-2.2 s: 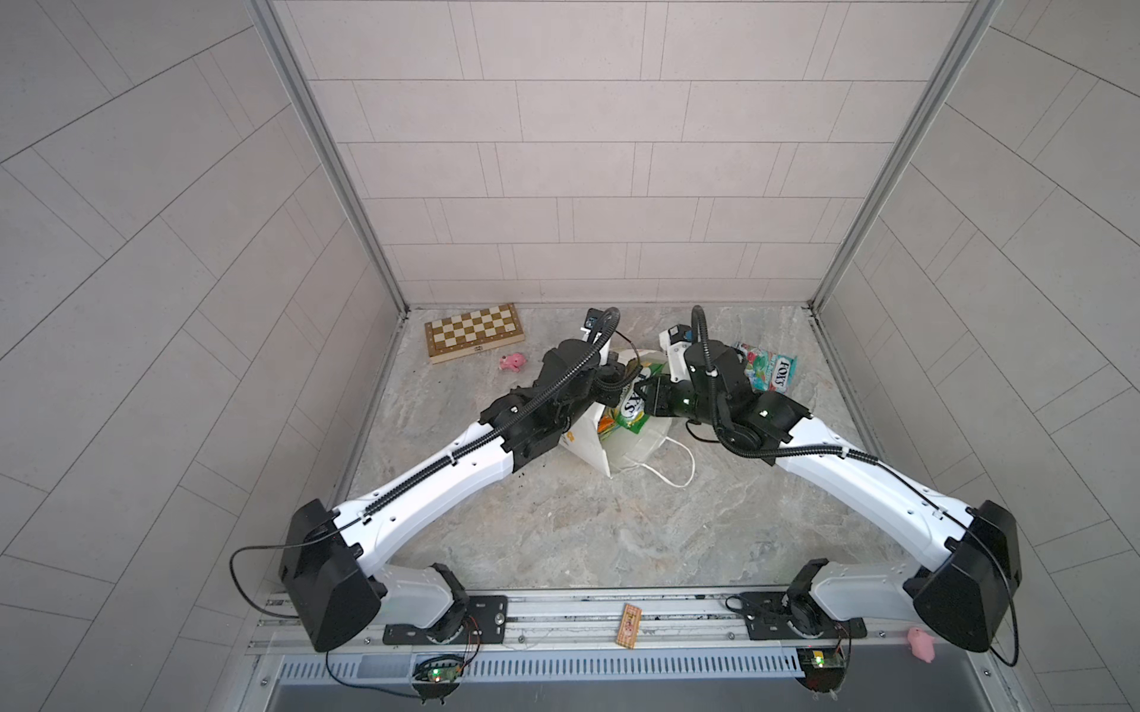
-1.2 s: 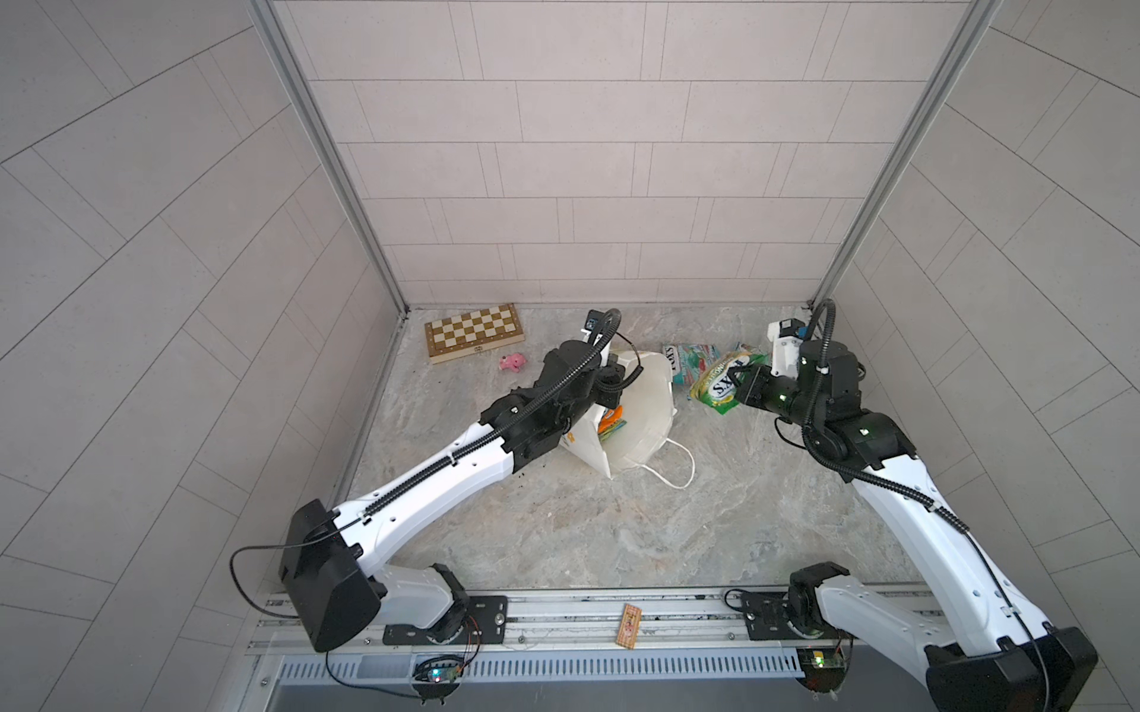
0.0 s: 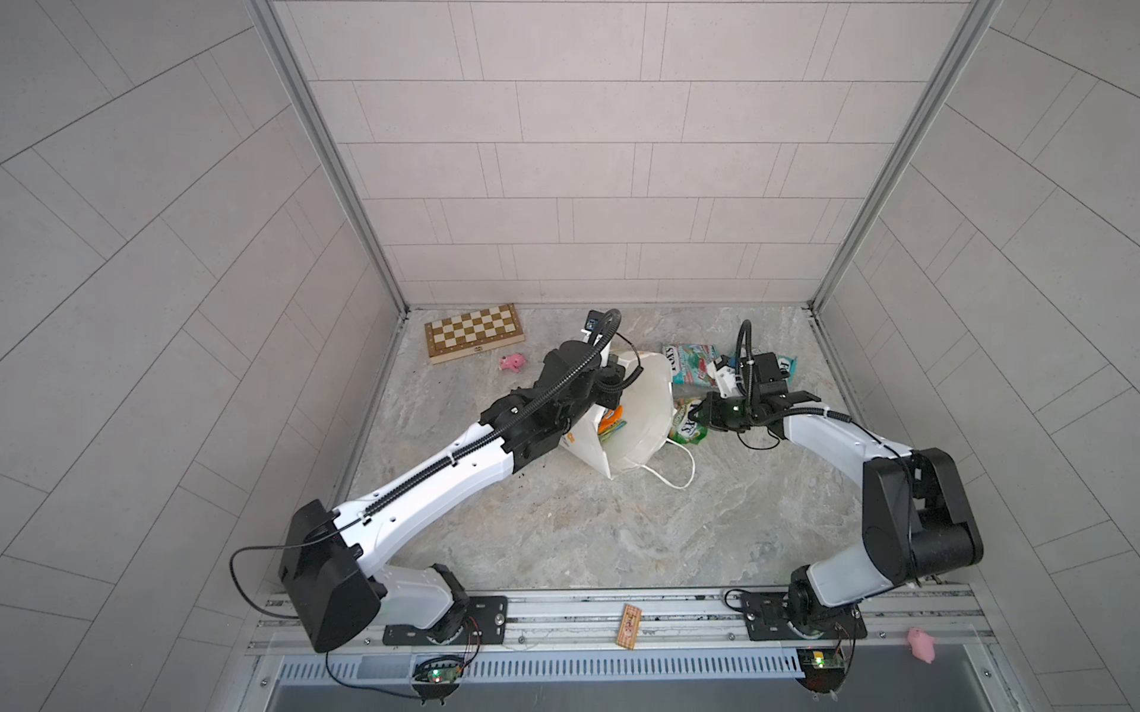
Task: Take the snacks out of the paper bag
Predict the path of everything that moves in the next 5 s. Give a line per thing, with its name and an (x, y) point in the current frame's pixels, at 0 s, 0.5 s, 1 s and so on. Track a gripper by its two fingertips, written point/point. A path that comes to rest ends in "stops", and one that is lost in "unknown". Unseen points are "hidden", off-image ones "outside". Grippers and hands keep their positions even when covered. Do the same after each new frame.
right gripper: (689, 411)/(689, 417) (700, 408)/(701, 417) (705, 395)/(706, 412) (687, 392)/(693, 407) (637, 417)/(645, 428) (609, 430)/(618, 441) (599, 421)/(607, 433) (595, 402)/(602, 417) (590, 395)/(597, 409) stops

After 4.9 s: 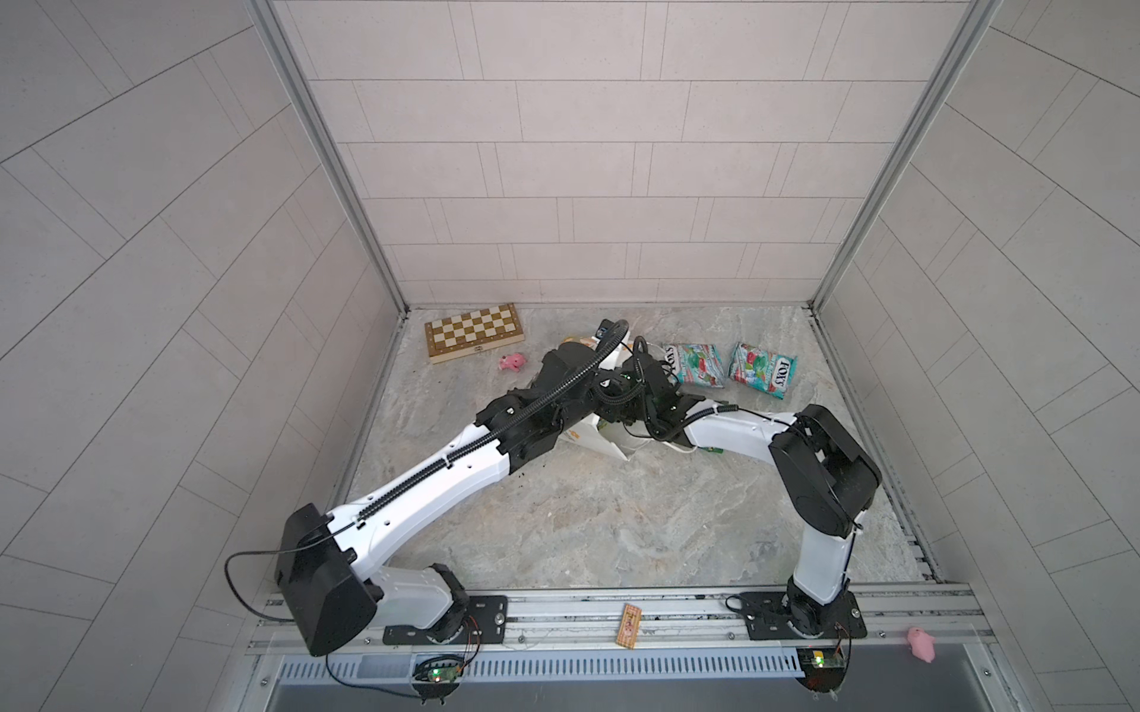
green and yellow candy packet: hidden hidden (607, 411) (627, 404) (661, 390) (725, 376) (764, 397) (764, 419) (748, 424) (750, 422) (759, 433)
right gripper: (586, 397)/(588, 404) (597, 401)/(597, 406) (616, 402)/(616, 408) (637, 390)/(637, 396) (665, 377)/(665, 383) (734, 363)/(734, 369) (773, 386)/(773, 392) (771, 404)/(771, 409) (761, 404)/(761, 409) (766, 406)/(768, 411) (769, 395)/(775, 413)

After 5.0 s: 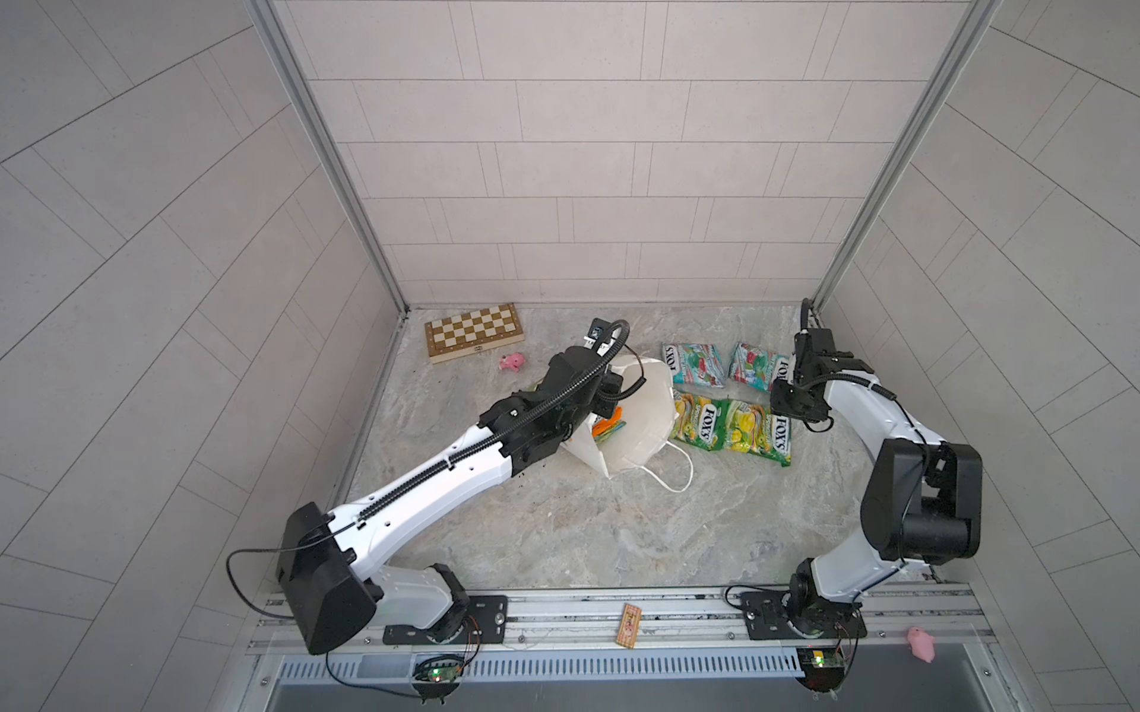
right gripper: (769, 395)/(775, 413) (729, 398)/(736, 411) (662, 417)/(669, 428) (631, 418)/(638, 430) (611, 414)/(618, 427) (591, 409)/(598, 424) (588, 408)/(594, 421) (585, 406)/(590, 419) (586, 409)/(590, 419) (589, 413)/(591, 421) (597, 417)/(597, 422)

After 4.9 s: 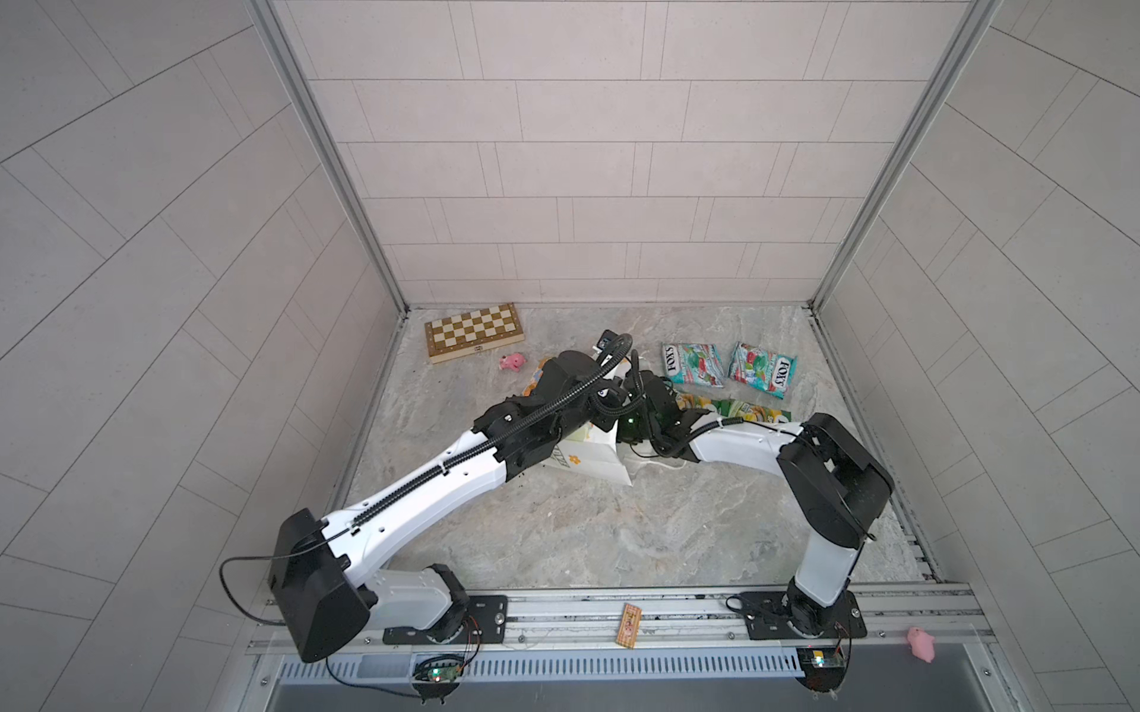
orange candy packet: hidden hidden (638, 427) (659, 415) (704, 399) (718, 427) (700, 444) (679, 455) (679, 466) (683, 477) (686, 484)
right gripper: (591, 417)/(591, 422) (617, 418)/(617, 423) (644, 414)/(644, 419) (664, 401)/(664, 406) (711, 383)/(711, 388) (729, 414)/(729, 419) (704, 431)/(704, 437) (684, 439)/(684, 444) (688, 440)/(690, 449) (696, 441)/(702, 454) (678, 441)/(685, 456)

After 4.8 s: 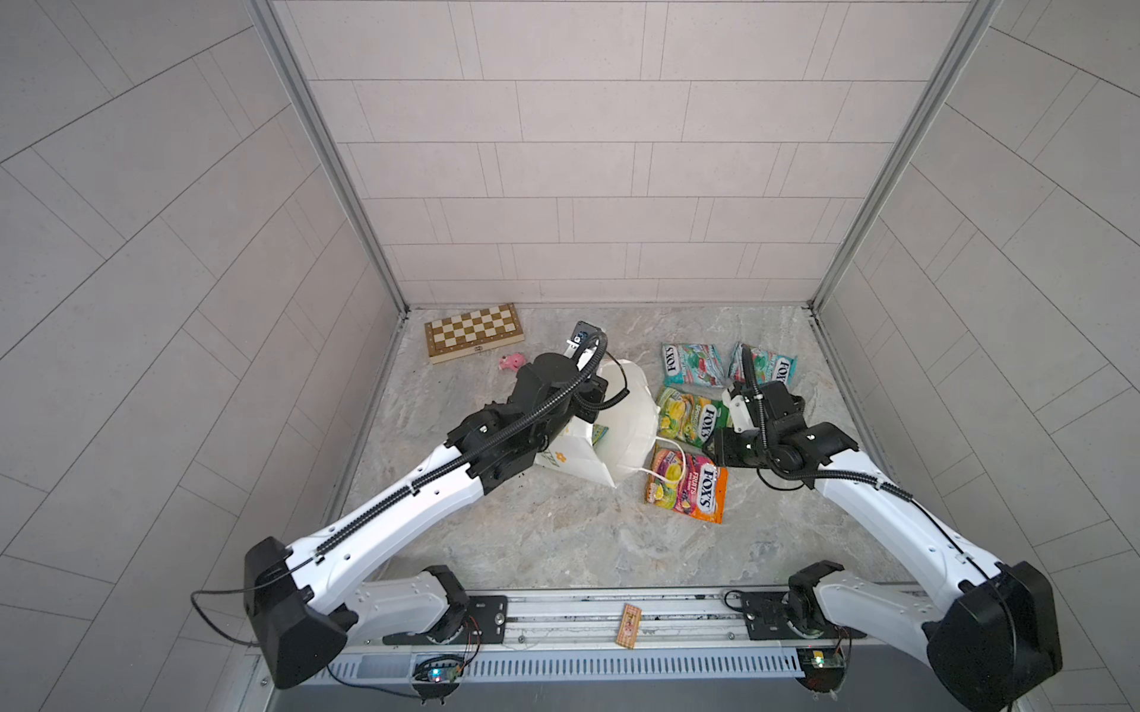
right gripper: (702, 441)/(709, 457) (641, 441)/(650, 454) (611, 452)/(619, 463) (592, 451)/(599, 464) (581, 441)/(587, 456) (571, 436)/(576, 450) (565, 437)/(569, 447) (568, 438)/(569, 444) (581, 435)/(583, 440) (592, 428)/(593, 434) (604, 420)/(604, 425)

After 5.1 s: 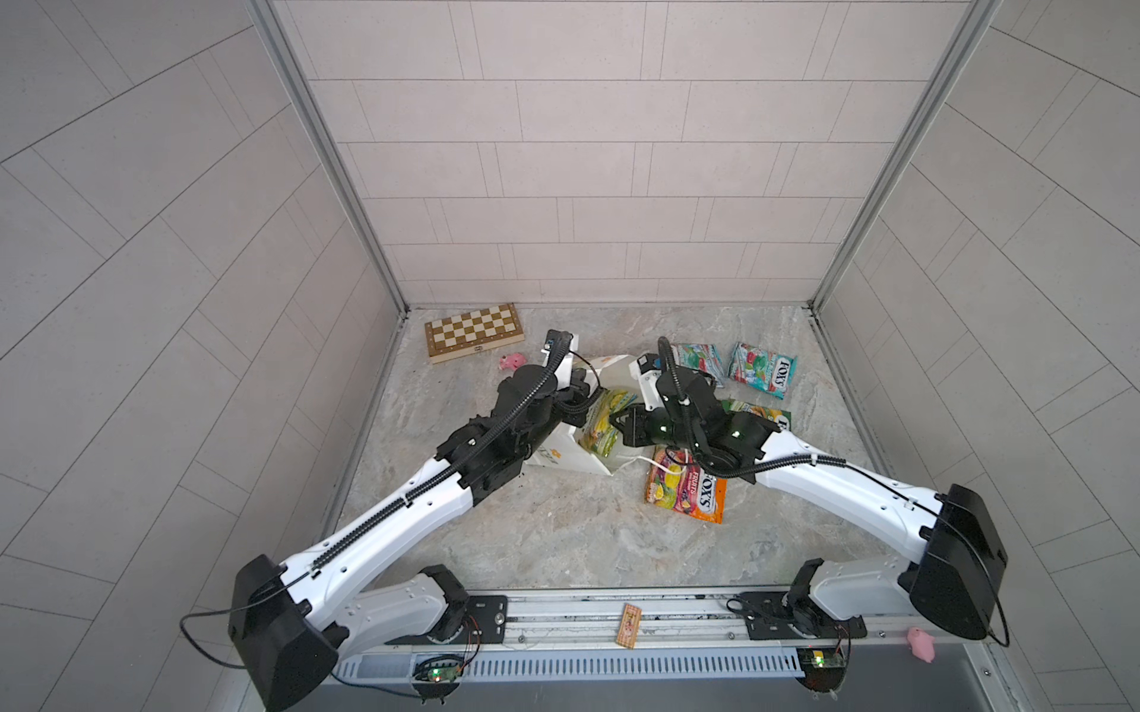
white paper bag: (577, 415) (576, 413) (556, 418) (554, 424) (554, 424) (554, 424) (554, 424) (554, 424) (575, 412) (617, 401) (632, 402)
green and yellow candy packet: (606, 420) (628, 408) (686, 388) (743, 430) (746, 468) (743, 481) (747, 487) (763, 497) stops
left gripper: (581, 417)/(575, 420) (581, 417)/(575, 420) (579, 417)/(574, 420) (575, 417)/(570, 420) (575, 417)/(570, 420) (575, 417)/(570, 420) (575, 417)/(570, 420) (575, 417)/(570, 420) (581, 402)/(576, 406) (600, 385)/(596, 390) (612, 375)/(608, 381)
right gripper: (611, 417)/(611, 422) (635, 404)/(635, 409) (693, 383)/(693, 388) (745, 421)/(745, 426) (749, 450)/(749, 455) (746, 459)/(746, 465) (747, 462)/(748, 467) (758, 456)/(761, 469) (753, 451)/(756, 470) (756, 448)/(759, 468) (762, 447)/(764, 466)

